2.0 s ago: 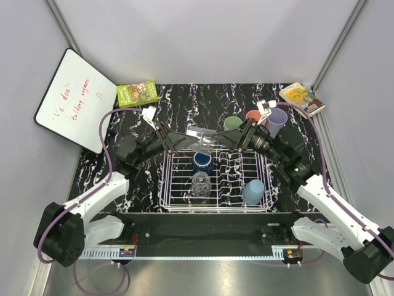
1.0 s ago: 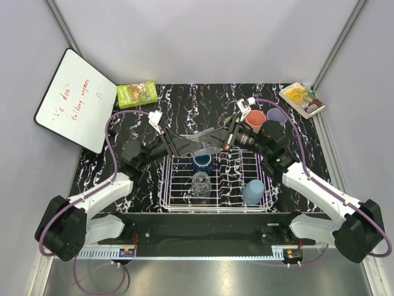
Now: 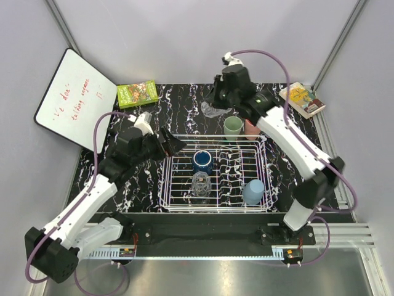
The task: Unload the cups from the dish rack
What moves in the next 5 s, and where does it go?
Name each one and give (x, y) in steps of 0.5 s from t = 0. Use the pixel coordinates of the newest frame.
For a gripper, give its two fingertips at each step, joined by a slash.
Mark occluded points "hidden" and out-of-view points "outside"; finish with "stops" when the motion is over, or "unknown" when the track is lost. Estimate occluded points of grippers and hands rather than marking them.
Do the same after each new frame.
clear glass tumbler: (214, 108) (212, 118) (213, 130) (213, 131) (212, 131) stops
robot's left gripper: (170, 149)/(186, 144) (164, 158)/(181, 152) (164, 162)/(180, 157) (164, 164)/(180, 159) (165, 165)/(181, 159) (166, 165)/(181, 159) (166, 165)/(182, 160) (166, 165)/(181, 160) (165, 165)/(181, 160) (179, 170)/(199, 174) (187, 172)/(208, 178)
robot's right gripper: (208, 100)/(209, 100) (204, 113)/(204, 113) (206, 128)/(207, 128) (208, 130)/(208, 130) (207, 130)/(207, 130) (200, 132)/(201, 131) (202, 131)/(203, 131) (202, 134)/(209, 133) (199, 110)/(211, 109) (225, 120)/(240, 119) (221, 135)/(236, 133)

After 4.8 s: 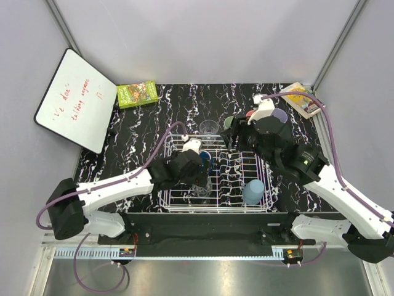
clear glass tumbler: (202, 184) (204, 185) (204, 185) (204, 185) (199, 180) (189, 162) (186, 146) (190, 143) (193, 144) (192, 144) (212, 145)
robot's left gripper: (185, 172)/(206, 177) (188, 172)/(209, 178) (193, 173)/(214, 179) (196, 176)/(217, 182) (197, 177)/(211, 182) (179, 144)/(195, 148) (174, 141)/(185, 142) (185, 136)/(188, 136) (190, 135)/(188, 138) (190, 139)/(188, 140) (192, 141)/(191, 142)
robot's right gripper: (222, 133)/(237, 131) (219, 138)/(234, 135) (218, 138)/(233, 136) (218, 139)/(233, 137) (219, 140)/(233, 138) (219, 138)/(233, 136) (210, 143)/(222, 140) (208, 143)/(217, 138) (200, 145)/(208, 140) (188, 147)/(190, 146) (206, 149)/(206, 149)

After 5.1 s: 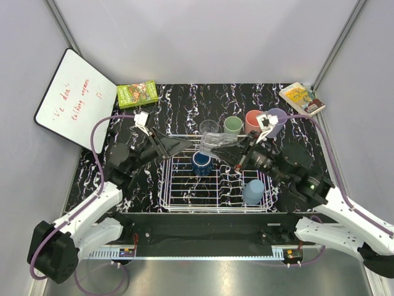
clear glass tumbler: (217, 145) (192, 110) (192, 106) (192, 119) (188, 128) (187, 130) stops
robot's left gripper: (191, 141)/(191, 141) (175, 155)/(185, 150) (163, 173)/(174, 165) (163, 172)/(174, 163) (163, 172)/(175, 163) (164, 171)/(175, 163) (164, 171)/(175, 163) (164, 171)/(176, 163) (163, 170)/(175, 163) (151, 175)/(170, 169) (153, 173)/(175, 172)
robot's right gripper: (213, 148)/(213, 147) (189, 106)/(190, 106) (180, 103)/(181, 103) (184, 121)/(185, 121) (182, 133)/(183, 133) (180, 134)/(181, 134) (178, 134)/(181, 133) (176, 134)/(183, 132) (169, 112)/(178, 110) (210, 127)/(220, 124) (220, 157)/(230, 154)

